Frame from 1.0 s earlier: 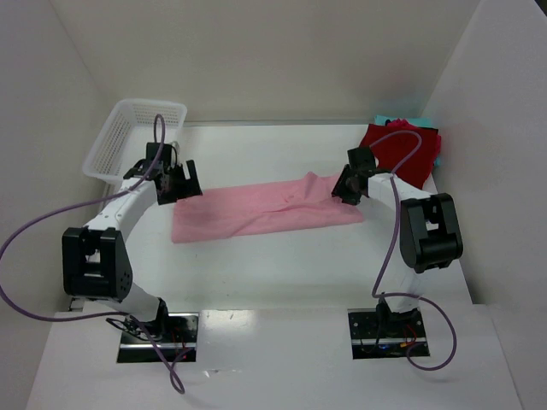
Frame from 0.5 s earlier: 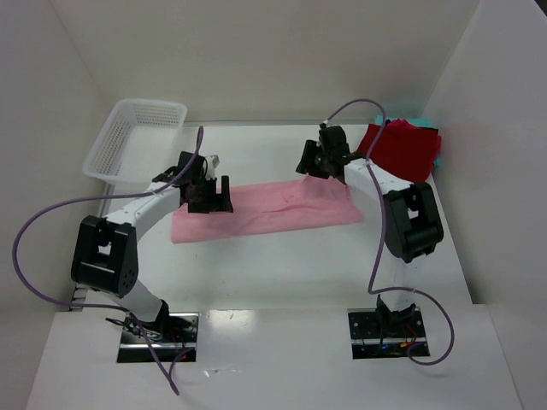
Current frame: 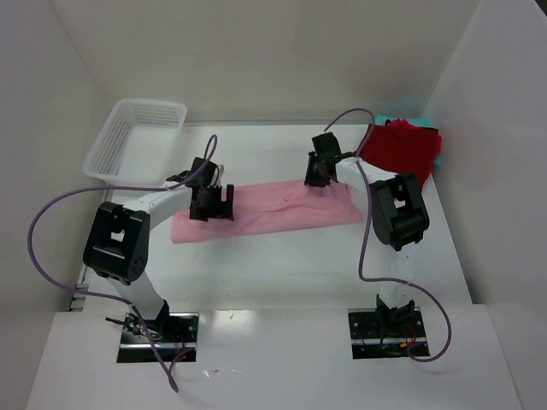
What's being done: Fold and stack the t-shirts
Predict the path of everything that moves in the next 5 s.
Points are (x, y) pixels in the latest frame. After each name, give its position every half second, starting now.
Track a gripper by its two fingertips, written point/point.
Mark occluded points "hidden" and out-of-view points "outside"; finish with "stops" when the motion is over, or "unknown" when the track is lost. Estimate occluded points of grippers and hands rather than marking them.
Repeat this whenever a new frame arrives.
robot's left gripper: (208, 219)/(232, 218) (206, 221)/(230, 220) (204, 222)/(229, 221) (203, 221)/(229, 220) (203, 222)/(229, 222) (203, 222)/(228, 221) (207, 193)/(232, 197) (202, 192)/(221, 207) (206, 201)/(222, 216) (216, 207)/(231, 224) (217, 210)/(233, 226)
robot's right gripper: (306, 183)/(310, 184) (309, 178)/(310, 178) (299, 173)/(319, 178) (318, 183)/(336, 189) (328, 187)/(332, 188) (341, 185)/(350, 188) (332, 150)/(348, 156) (316, 182)/(334, 190) (318, 193)/(334, 201) (317, 198)/(334, 207) (312, 186)/(330, 195)

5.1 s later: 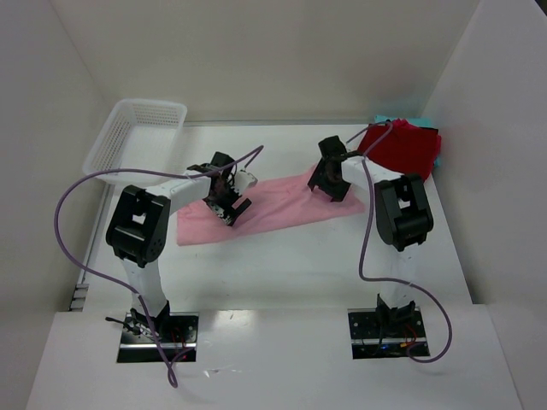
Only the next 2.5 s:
pink t-shirt: (272, 205) (268, 209) (270, 215) (276, 220) stops
robot's left gripper: (216, 208)/(232, 225) (225, 221)/(242, 237) (245, 239)/(259, 256) (259, 255)/(272, 270) (268, 259)/(279, 273) (267, 235)/(280, 254)
robot's right gripper: (314, 190)/(332, 200) (306, 171)/(324, 180) (300, 165)/(319, 174) (288, 157)/(307, 164) (275, 147)/(294, 154) (286, 132)/(307, 139)

